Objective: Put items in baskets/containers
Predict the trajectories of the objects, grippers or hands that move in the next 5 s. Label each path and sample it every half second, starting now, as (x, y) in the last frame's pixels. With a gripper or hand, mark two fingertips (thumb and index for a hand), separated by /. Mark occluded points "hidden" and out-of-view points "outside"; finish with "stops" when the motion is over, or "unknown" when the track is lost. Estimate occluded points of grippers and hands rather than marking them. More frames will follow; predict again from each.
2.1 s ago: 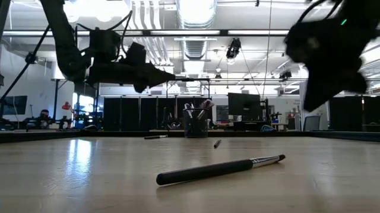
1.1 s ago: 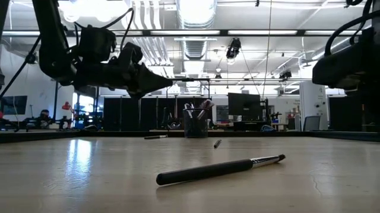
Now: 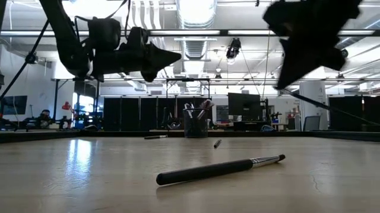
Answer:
thin black makeup brush: (330, 108) (265, 93) (199, 78) (194, 104) (194, 118) stops
small black and silver makeup brush: (156, 137) (156, 137) (156, 137) (156, 137) (156, 137) (156, 137) (156, 137) (156, 137) (156, 137) (155, 137) (155, 116)
robot's left gripper: (181, 56)/(181, 56) (174, 71)/(174, 71) (172, 74)/(172, 74) (171, 80)/(171, 80) (171, 81)/(171, 81) (169, 95)/(169, 95) (164, 111)/(164, 111) (163, 123)/(166, 122) (163, 132)/(168, 132) (162, 136)/(163, 136) (160, 112)/(160, 112)
robot's right gripper: (279, 91)/(279, 91) (209, 60)/(209, 60) (199, 59)/(199, 59) (192, 88)/(192, 88) (195, 99)/(196, 99) (199, 87)/(200, 88) (220, 90)/(220, 90) (227, 90)/(227, 90) (226, 85)/(226, 85) (226, 81)/(226, 81) (225, 79)/(225, 79)

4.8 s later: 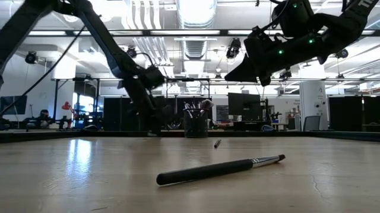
small black and silver makeup brush: (154, 134) (157, 89) (174, 86) (194, 93) (197, 101) (197, 109) (196, 119) stops
human hand on the left: outside outside outside (133, 28)/(142, 12) (108, 74)/(127, 21) (78, 94)/(103, 33) (37, 67)/(67, 14) outside outside outside outside
robot's left gripper: (158, 132)/(158, 132) (170, 77)/(170, 77) (191, 62)/(191, 62) (205, 74)/(205, 74) (204, 84)/(204, 84) (202, 90)/(202, 89) (199, 87)/(200, 87) (181, 88)/(181, 88) (160, 92)/(160, 92) stops
robot's right gripper: (225, 79)/(225, 79) (227, 80)/(227, 80) (226, 77)/(226, 77) (226, 77)/(226, 77) (226, 77)/(226, 77) (226, 77)/(226, 77) (226, 77)/(226, 77) (228, 83)/(228, 83) (220, 105)/(221, 105) (212, 129)/(220, 131) (212, 143)/(219, 143)

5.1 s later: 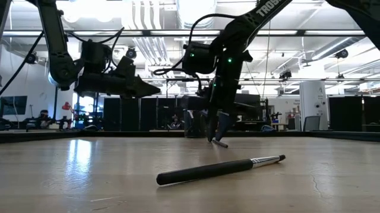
slim dark makeup brush: (219, 143) (215, 120) (211, 98) (206, 81) (200, 93) (199, 107) (201, 115) (200, 120) stops
robot's left gripper: (160, 91)/(160, 91) (160, 91)/(160, 91) (160, 91)/(160, 91) (160, 90)/(160, 90) (160, 91)/(160, 91) (160, 92)/(160, 92) (160, 92)/(160, 92) (161, 92)/(161, 92) (169, 102)/(169, 102) (167, 102)/(167, 102) (168, 111)/(169, 107)
robot's right gripper: (211, 143)/(217, 143) (212, 142)/(212, 142) (198, 100)/(198, 100) (206, 57)/(206, 57) (199, 74)/(199, 74) (199, 89)/(199, 89) (205, 93)/(208, 94) (218, 84)/(218, 84) (260, 91)/(258, 92) (301, 144)/(286, 142) (273, 155)/(269, 153)

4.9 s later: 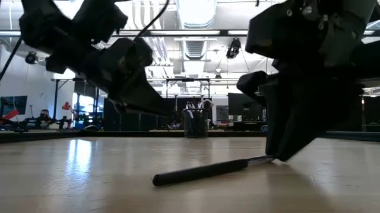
thick black brush with silver ferrule: (214, 170) (218, 172) (216, 171) (216, 172) (218, 175) (217, 177) (206, 168) (194, 118) (178, 106) (163, 94) (150, 84)
robot's left gripper: (168, 110)/(168, 107) (166, 109)/(166, 101) (160, 115)/(160, 107) (158, 115)/(158, 107) (155, 115)/(155, 106) (155, 115)/(155, 106) (150, 117)/(150, 108) (167, 79)/(168, 64) (181, 73)/(184, 54) (185, 83)/(190, 66) (188, 77)/(193, 58)
robot's right gripper: (281, 158)/(273, 156) (270, 154)/(270, 154) (266, 139)/(255, 138) (274, 156)/(262, 154) (261, 152)/(253, 150) (262, 164)/(244, 160) (260, 177)/(257, 177) (243, 122)/(243, 122) (219, 89)/(219, 89) (219, 86)/(219, 86) (212, 83)/(212, 83)

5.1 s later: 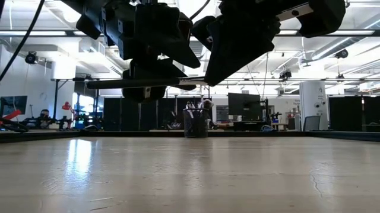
thick black brush with silver ferrule: (148, 83) (145, 93) (158, 115) (166, 106) (175, 81) (186, 78) (197, 92) (197, 104) (197, 113) (197, 117) (197, 118)
robot's left gripper: (188, 78)/(192, 59) (184, 85)/(187, 75) (187, 96)/(187, 95) (182, 91)/(182, 91) (185, 66)/(185, 66) (182, 61)/(182, 61) (196, 84)/(196, 83) (195, 93)/(195, 93) (195, 94)/(196, 92) (193, 99)/(194, 97) (181, 80)/(182, 79)
robot's right gripper: (212, 83)/(212, 83) (209, 80)/(209, 80) (213, 49)/(207, 52) (226, 60)/(224, 61) (220, 63)/(220, 63) (218, 66)/(218, 66) (218, 68)/(218, 68) (218, 69)/(218, 69) (218, 69)/(218, 69) (219, 70)/(219, 70) (222, 73)/(222, 73)

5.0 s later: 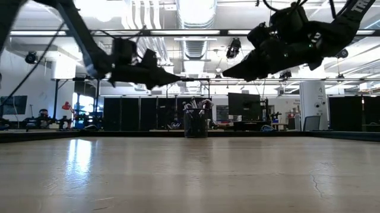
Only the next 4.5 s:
robot's left gripper: (180, 79)/(180, 79) (150, 73)/(150, 73) (127, 76)/(127, 76) (120, 73)/(120, 73) (108, 70)/(108, 70) (102, 68)/(102, 68) stops
robot's right gripper: (222, 74)/(222, 74) (239, 73)/(239, 73) (267, 68)/(267, 68) (280, 71)/(280, 71) (289, 68)/(289, 68) (289, 68)/(289, 68) (288, 69)/(288, 69) stops

